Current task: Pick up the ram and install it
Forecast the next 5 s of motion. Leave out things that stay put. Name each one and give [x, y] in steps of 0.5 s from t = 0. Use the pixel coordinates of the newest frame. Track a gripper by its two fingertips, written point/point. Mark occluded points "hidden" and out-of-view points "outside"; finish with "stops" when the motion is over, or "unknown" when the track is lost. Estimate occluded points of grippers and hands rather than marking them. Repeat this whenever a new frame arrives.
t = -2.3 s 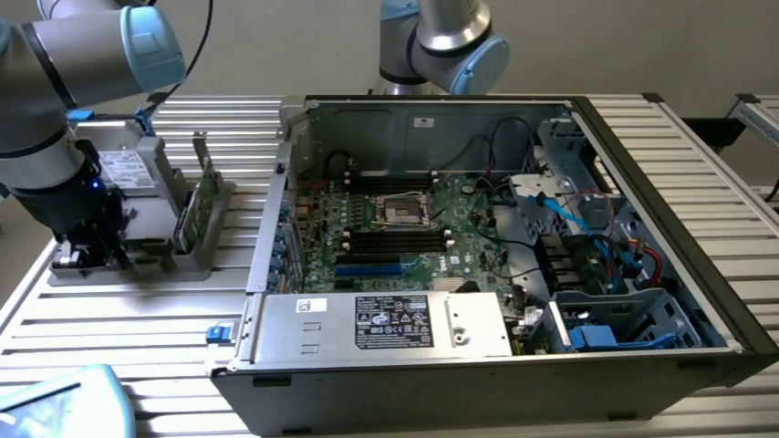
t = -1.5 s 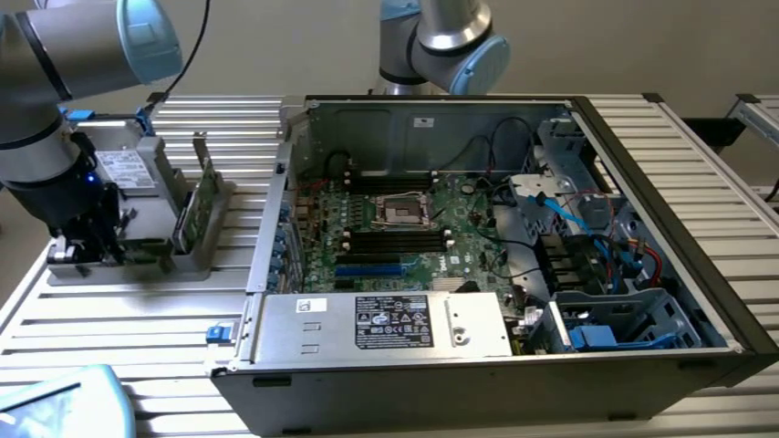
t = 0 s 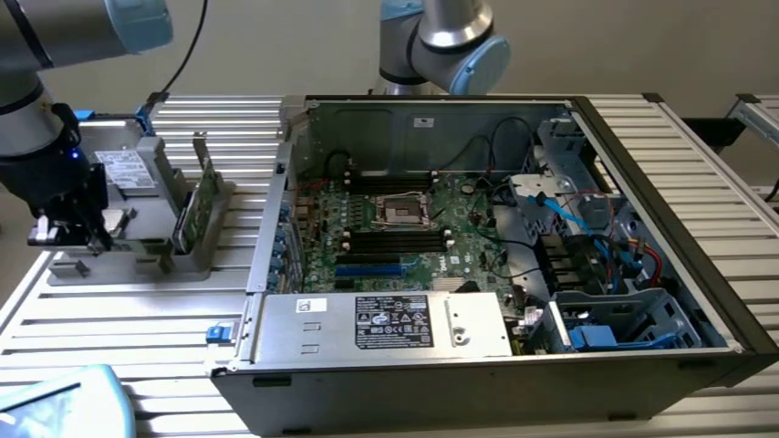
green RAM stick: [97, 242] [90, 233] [83, 224] [86, 216] [92, 208] [99, 200] [105, 193] [116, 186] [128, 180] [141, 174] [153, 168]
gripper: [101, 245]/[100, 247] [94, 234]/[92, 237] [93, 224]/[91, 227] [96, 214]/[94, 216] [102, 207]/[101, 210] [109, 200]/[108, 202] [118, 192]/[117, 195] [129, 186]/[128, 189] [142, 181]/[140, 183] [157, 176]/[156, 179] [169, 168]/[168, 171]

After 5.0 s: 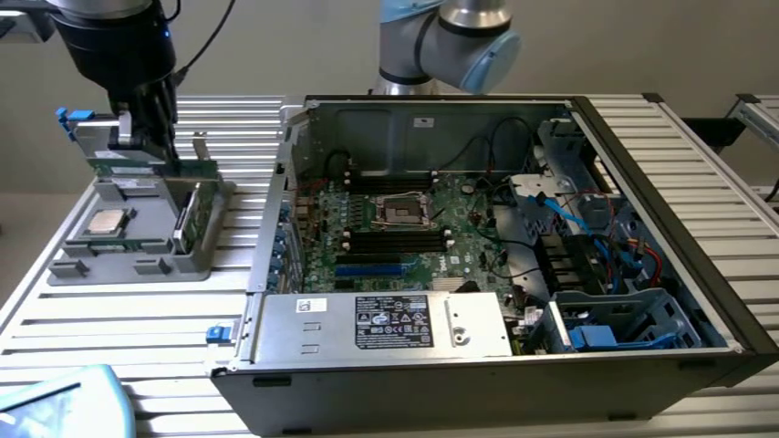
green RAM stick: [153, 168] [169, 164] [184, 161] [200, 159] [215, 158] [232, 156] [250, 153] [267, 152] [285, 149] [303, 148] [320, 146]
gripper: [169, 168]/[168, 171] [183, 163]/[182, 166] [200, 161]/[199, 164] [216, 160]/[215, 162] [232, 158]/[231, 160] [248, 156]/[248, 158] [265, 153]/[265, 156] [283, 151]/[283, 154] [300, 149]/[300, 152] [317, 148]/[317, 150] [333, 146]/[334, 149]

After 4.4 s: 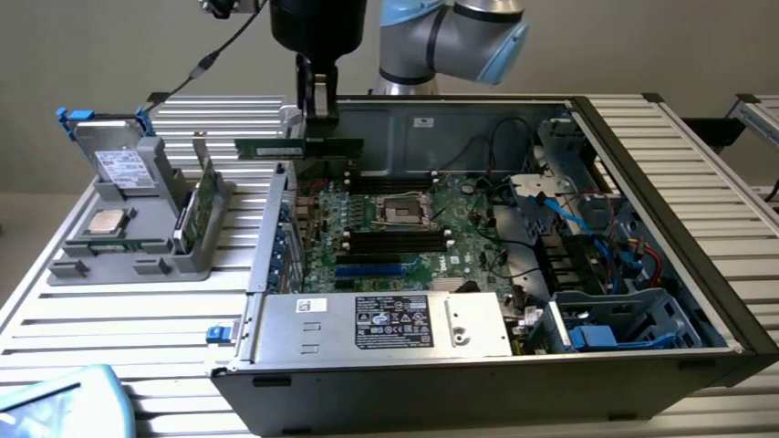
green RAM stick: [299, 148] [317, 147] [334, 146] [352, 145] [373, 145] [388, 145] [397, 145] [402, 144] [409, 147] [411, 150] [411, 153]
gripper: [313, 148]/[314, 151] [330, 146]/[330, 149] [348, 145]/[348, 148] [368, 145]/[369, 148] [389, 145]/[390, 147] [401, 144]/[402, 147] [408, 144]/[409, 147] [414, 144]/[415, 146] [419, 146]/[420, 148] [422, 148]/[423, 151] [422, 153]/[423, 155]

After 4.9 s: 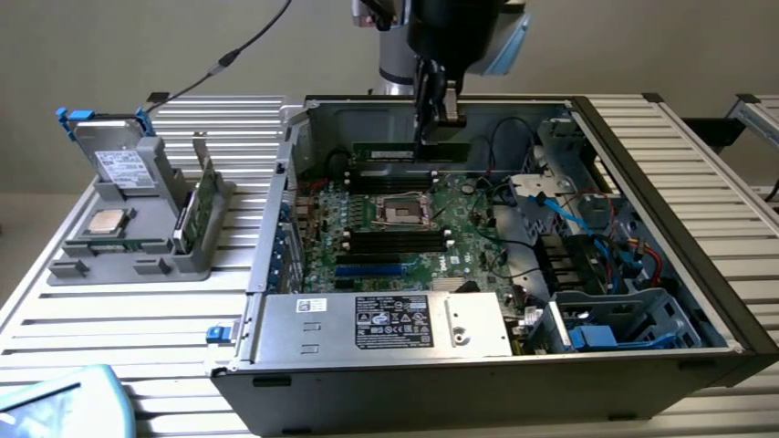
green RAM stick: [411, 152] [411, 155] [410, 157] [409, 160] [408, 162] [408, 163] [408, 163] [407, 164] [406, 168] [405, 173] [404, 179]
gripper: [422, 152]/[423, 154] [422, 156]/[422, 159] [420, 160]/[421, 162] [419, 162]/[419, 164] [418, 163]/[418, 166] [418, 163]/[418, 166] [418, 163]/[418, 165] [418, 163]/[418, 165] [417, 168]/[417, 170] [416, 174]/[416, 176] [414, 179]/[415, 181]

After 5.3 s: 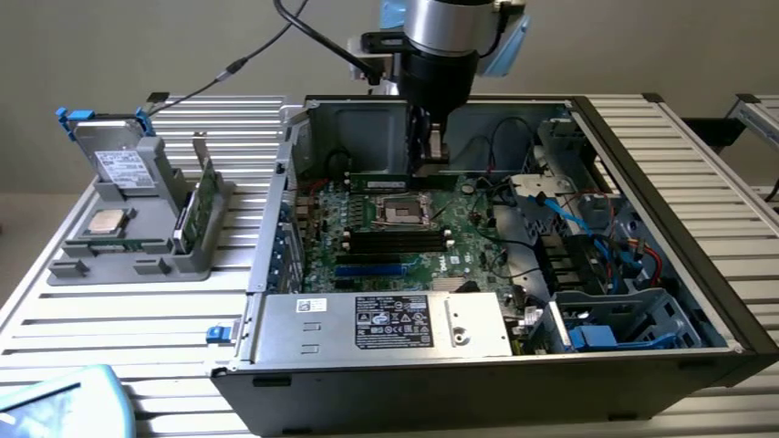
green RAM stick: [403, 183] [402, 188] [401, 193] [401, 199] [400, 204] [399, 208] [399, 213] [399, 218] [399, 222] [398, 226] [398, 228]
gripper: [414, 182]/[414, 185] [413, 188]/[413, 190] [412, 193]/[412, 195] [411, 198]/[411, 200] [410, 204]/[411, 206] [410, 209]/[410, 211] [409, 213]/[410, 215] [409, 218]/[409, 220] [408, 222]/[409, 225] stops

